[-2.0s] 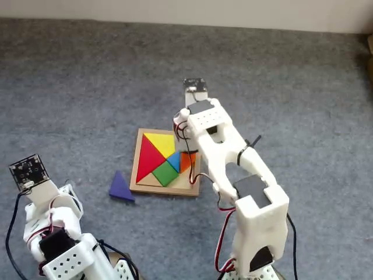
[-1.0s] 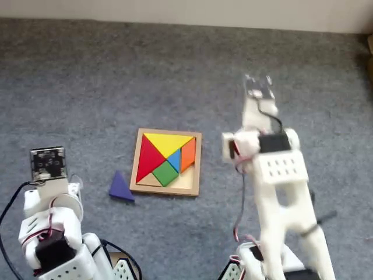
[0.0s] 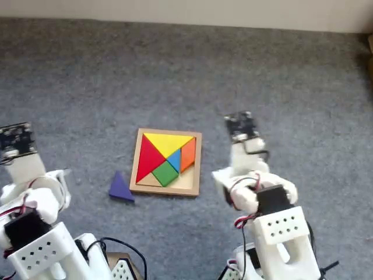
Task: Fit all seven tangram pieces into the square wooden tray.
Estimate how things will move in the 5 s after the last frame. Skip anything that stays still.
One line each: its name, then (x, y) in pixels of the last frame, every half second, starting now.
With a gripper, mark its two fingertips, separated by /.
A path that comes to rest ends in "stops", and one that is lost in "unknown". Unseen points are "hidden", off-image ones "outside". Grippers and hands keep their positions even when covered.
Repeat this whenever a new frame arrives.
left gripper: (47, 201)/(53, 198) (34, 207)/(40, 203) (34, 209)/(40, 205) (35, 210)/(41, 206) stops
right gripper: (245, 191)/(237, 194) (161, 184)/(153, 191) (139, 182)/(129, 195) (122, 179)/(109, 200) (125, 180)/(109, 201) (127, 182)/(113, 202) (129, 183)/(117, 203) (130, 185)/(120, 204) (130, 187)/(120, 206) (125, 197)/(118, 215) (127, 193)/(120, 212)

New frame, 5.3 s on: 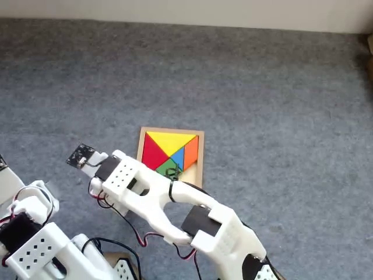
square wooden tray: (170, 160) (170, 160) (171, 156) (172, 156) (172, 156) (174, 155) (176, 153) (177, 152) (180, 152) (186, 149) (186, 149)
red triangle piece: (152, 156) (152, 156) (154, 149) (155, 149) (155, 148) (157, 146) (160, 143) (162, 142) (165, 141) (173, 136) hidden
yellow triangle piece: (171, 141) (171, 141) (177, 138) (177, 137) (177, 137) (180, 136) (183, 135) (185, 135) (189, 135) (197, 134) (197, 134)
blue triangle piece: (179, 157) (179, 157) (181, 156) (181, 156) (181, 155) (183, 154) (185, 153) (186, 153) (189, 153) (194, 152) (194, 152)
orange parallelogram piece: (191, 153) (191, 153) (194, 153) (194, 153) (194, 152) (195, 152) (198, 152) (199, 152) (202, 153) (207, 153) (207, 153)
green square piece: (169, 171) (169, 171) (168, 166) (168, 166) (168, 165) (169, 164) (171, 162) (172, 162) (174, 160) hidden hidden
tan triangle piece: hidden hidden (152, 171) (151, 170) (151, 170) (152, 167) (153, 164) (153, 164) hidden (161, 155) hidden
right gripper: (129, 189)/(122, 208) (131, 187)/(122, 206) (127, 184)/(116, 205) (125, 182)/(112, 202) (123, 180)/(109, 199) (123, 176)/(106, 194) (124, 171)/(105, 189) (126, 168)/(108, 186) (131, 162)/(117, 181) (143, 153)/(133, 169) (170, 153)/(165, 171)

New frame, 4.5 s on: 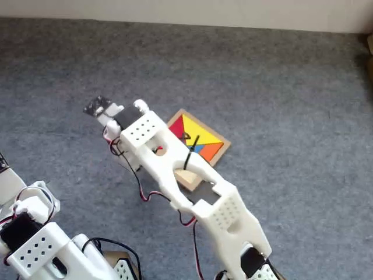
purple triangle piece: hidden (147, 169) (147, 169) hidden (147, 169) (145, 170) (143, 173) (141, 175) (143, 177) hidden hidden
right gripper: (143, 153)/(133, 169) (170, 153)/(165, 171) (176, 163)/(170, 181) (150, 168)/(139, 189) (146, 163)/(134, 183) (144, 164)/(135, 185) (145, 166)/(137, 185) (146, 167)/(139, 184) (166, 167)/(162, 183) (191, 164)/(190, 178) (193, 163)/(193, 178)

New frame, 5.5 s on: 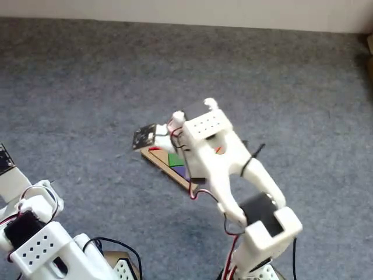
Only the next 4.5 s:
left gripper: (44, 208)/(50, 204) (62, 195)/(68, 193) (83, 188)/(90, 188) (90, 186)/(97, 186) (92, 190)/(99, 191) (94, 198)/(101, 200) (94, 202)/(101, 204) (94, 204)/(101, 207) (94, 208)/(101, 211) (94, 209)/(101, 212)
right gripper: (199, 162)/(198, 177) (235, 153)/(226, 164) (252, 178)/(244, 184) (257, 191)/(249, 195) (257, 198)/(249, 200) (257, 204)/(250, 206) (258, 208)/(251, 209) (258, 212)/(251, 213) stops

